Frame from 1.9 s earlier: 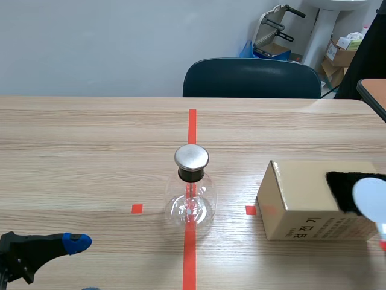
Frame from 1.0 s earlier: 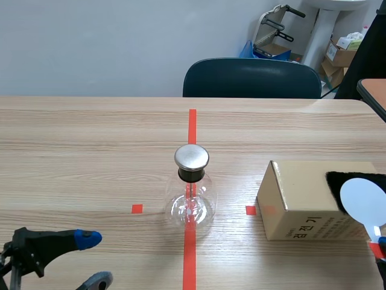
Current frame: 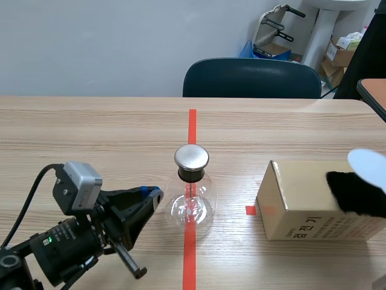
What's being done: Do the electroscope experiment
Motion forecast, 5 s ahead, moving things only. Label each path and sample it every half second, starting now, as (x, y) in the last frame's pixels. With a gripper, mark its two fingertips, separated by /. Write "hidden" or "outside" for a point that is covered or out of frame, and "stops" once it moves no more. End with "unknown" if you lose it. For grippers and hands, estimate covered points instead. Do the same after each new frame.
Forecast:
white round paddle with red-taped handle: (378, 175) (381, 84) (319, 86) (271, 98) (255, 127) (251, 134) (246, 140) stops
robot's left gripper: (158, 191)/(158, 191) (147, 201)/(147, 201) (143, 187)/(143, 187) (146, 191)/(146, 191) (145, 190)/(145, 190) (145, 190)/(145, 190) (144, 189)/(144, 189) (144, 190)/(144, 190) (151, 195)/(151, 195) stops
robot's right gripper: outside outside (332, 117)/(333, 116) (283, 128)/(283, 127) (265, 155)/(265, 154) (256, 168)/(256, 167) stops

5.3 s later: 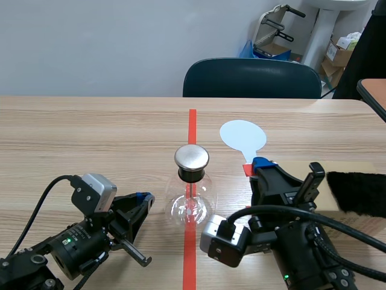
white round paddle with red-taped handle: (245, 142) (245, 142) (245, 142) (243, 142) (233, 144) (211, 150) (186, 158) (237, 145) (263, 141) (255, 142) (210, 150)
robot's left gripper: (152, 197)/(152, 197) (152, 197)/(152, 197) (152, 197)/(152, 197) (152, 197)/(152, 197) (152, 197)/(152, 197) (155, 199)/(155, 199) (156, 192)/(156, 192) (148, 192)/(148, 192) (152, 209)/(152, 209) stops
robot's right gripper: (257, 168)/(257, 167) (257, 168)/(257, 167) (257, 168)/(257, 167) (257, 168)/(257, 167) (250, 169)/(250, 168) (219, 178)/(219, 177) (207, 184)/(208, 183) (247, 169)/(248, 168) (289, 166)/(289, 165) (266, 167)/(266, 166) (224, 177)/(224, 176)

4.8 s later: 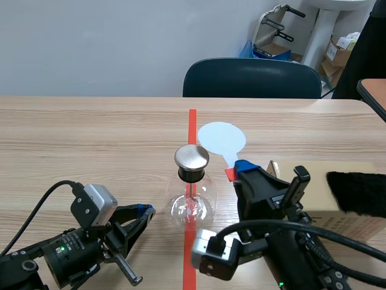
white round paddle with red-taped handle: (225, 145) (188, 158) (213, 149) (247, 144) (286, 140) (289, 140) (289, 140) (289, 140) (289, 140) (278, 140) (246, 142)
robot's right gripper: (239, 171)/(240, 171) (209, 184)/(209, 183) (219, 179)/(219, 178) (266, 166)/(267, 166) (293, 166)/(293, 165) (295, 166)/(295, 165) (295, 166)/(295, 165) (295, 166)/(295, 165) (295, 166)/(295, 165) (294, 166)/(295, 165) (256, 168)/(256, 167)

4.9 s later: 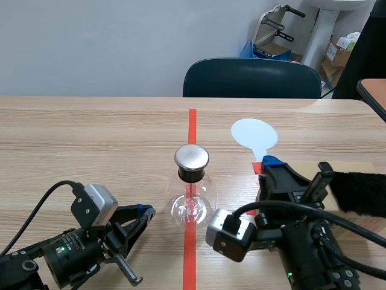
white round paddle with red-taped handle: (256, 140) (205, 151) (191, 156) (191, 156) (191, 156) (191, 156) (191, 156) (191, 156) (191, 156) (191, 156) (198, 154)
robot's right gripper: (266, 166)/(266, 166) (223, 177)/(223, 176) (211, 182)/(212, 182) stops

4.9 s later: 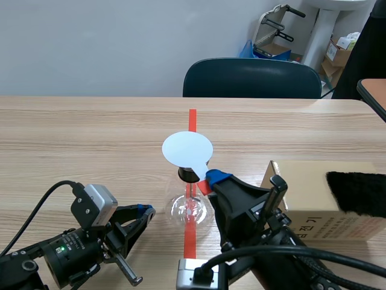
white round paddle with red-taped handle: (191, 156) (226, 145) (281, 140) (254, 143) (227, 146) (197, 154) (216, 148) (268, 142) (272, 140) (226, 147) (196, 155)
robot's right gripper: (211, 182)/(212, 182) (241, 171)/(241, 170) (288, 166)/(288, 165) (298, 166)/(298, 165) (244, 170)/(244, 169) (212, 182)/(212, 181) (227, 175)/(227, 175) (285, 166)/(285, 165) (287, 166)/(287, 165) (236, 172)/(237, 171) (210, 183)/(210, 182)

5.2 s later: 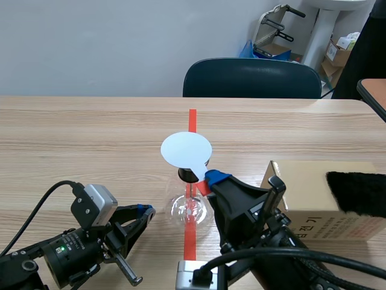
white round paddle with red-taped handle: (190, 157) (249, 143) (280, 140) (288, 140) (288, 140) (288, 140) (288, 140) (287, 140) (287, 140) (295, 163) (312, 174)
robot's left gripper: (152, 210)/(152, 210) (152, 210)/(152, 210) (152, 210)/(152, 210) (152, 210)/(152, 210) (152, 210)/(152, 210) (152, 210)/(152, 210) (152, 210)/(152, 210) (152, 210)/(152, 210) (138, 206)/(142, 209) (108, 202)/(119, 213) (89, 234)/(97, 258)
robot's right gripper: (211, 183)/(211, 182) (265, 166)/(265, 165) (294, 165)/(294, 165) (294, 165)/(294, 165) (294, 165)/(294, 165) (294, 165)/(294, 165) (294, 165)/(294, 165) (293, 165)/(294, 165) (293, 165)/(294, 165) (299, 186)/(300, 185) (335, 202)/(336, 202)

